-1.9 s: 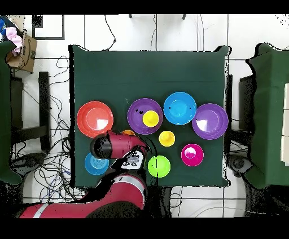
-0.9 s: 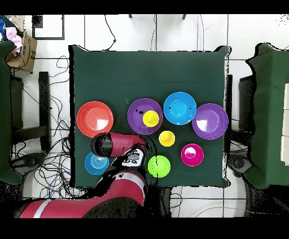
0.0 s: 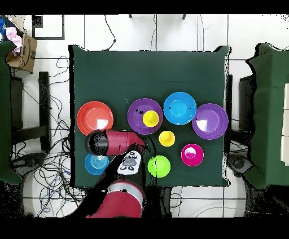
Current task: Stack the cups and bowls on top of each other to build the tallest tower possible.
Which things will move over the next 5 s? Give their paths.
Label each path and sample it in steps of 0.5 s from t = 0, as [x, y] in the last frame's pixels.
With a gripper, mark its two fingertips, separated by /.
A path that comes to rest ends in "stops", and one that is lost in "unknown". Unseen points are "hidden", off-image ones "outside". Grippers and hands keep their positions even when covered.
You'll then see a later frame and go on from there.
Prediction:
gripper: [120, 135]/[120, 135] [114, 134]/[114, 134] [113, 133]/[113, 133] [115, 130]/[115, 130] [117, 126]/[117, 126] [119, 123]/[119, 123] [122, 120]/[122, 120] [123, 116]/[123, 116] [124, 118]/[124, 118] [127, 119]/[127, 119] [130, 119]/[130, 119]

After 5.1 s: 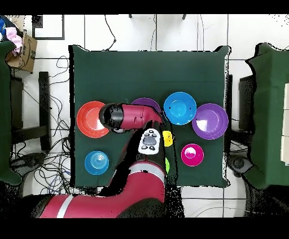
purple bowl: [145, 116] [145, 116] [144, 116] [143, 116] [140, 116] [139, 116] stops
gripper: [131, 119]/[131, 119] [130, 118]/[130, 118] [131, 115]/[131, 115] [131, 113]/[131, 113] [130, 112]/[138, 113] [129, 111]/[137, 113] [127, 113]/[135, 115] [123, 113]/[131, 115] [120, 113]/[128, 115] [119, 113]/[127, 115] [117, 112]/[126, 114]

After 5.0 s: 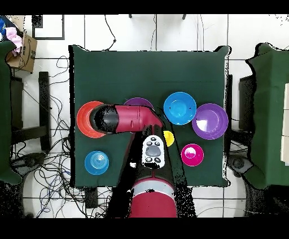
gripper: [117, 112]/[126, 114] [117, 112]/[125, 114] [116, 113]/[125, 115] [117, 116]/[126, 118] [127, 116]/[136, 119] [155, 110]/[163, 113] [170, 108]/[178, 111] [173, 104]/[181, 106] [168, 109]/[177, 111] [162, 124]/[171, 126] [158, 132]/[167, 134]

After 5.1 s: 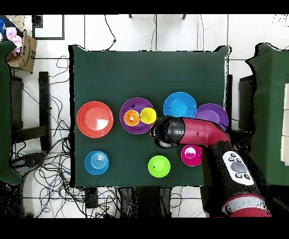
yellow cup: hidden hidden hidden hidden hidden hidden hidden [154, 145] [142, 142] [134, 143] hidden
gripper: [158, 132]/[167, 134] [158, 132]/[167, 133] [156, 135]/[164, 136] [156, 142]/[162, 143] [164, 144]/[164, 144] [164, 145]/[164, 145] [158, 148]/[158, 148] [150, 145]/[150, 145] [136, 142]/[136, 142] [127, 141]/[127, 141] [127, 144]/[127, 144]

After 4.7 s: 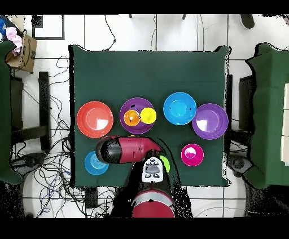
yellow cup: [132, 143] hidden hidden hidden [133, 142] [130, 140] [128, 138] [128, 137] [129, 137] [133, 136] [135, 135]
gripper: [126, 142]/[126, 142] [128, 145]/[128, 145] [130, 143]/[130, 143] [132, 143]/[132, 143] [129, 140]/[129, 140] [124, 136]/[124, 136] [122, 135]/[122, 135] [121, 134]/[121, 134] [122, 134]/[122, 134] [127, 133]/[127, 133] [129, 132]/[129, 132]

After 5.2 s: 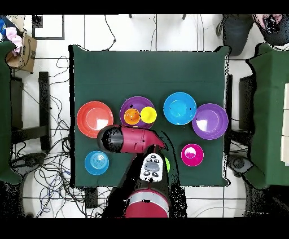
orange cup: [132, 116] [132, 116] [131, 115] [131, 111] [130, 111] [130, 111] [128, 109] [129, 108] stops
yellow cup: [149, 115] [149, 115] [147, 117] [148, 112] [149, 111] [147, 110] [148, 109] [148, 109] [148, 109] [145, 111] [144, 111]
gripper: [129, 131]/[129, 131] [130, 129]/[130, 129] [131, 126]/[131, 126] [133, 121]/[133, 121] [134, 120]/[134, 120] [133, 121]/[136, 122] [133, 121]/[141, 124] [133, 121]/[141, 124] [132, 119]/[140, 122] [129, 121]/[138, 124] [125, 122]/[134, 124]

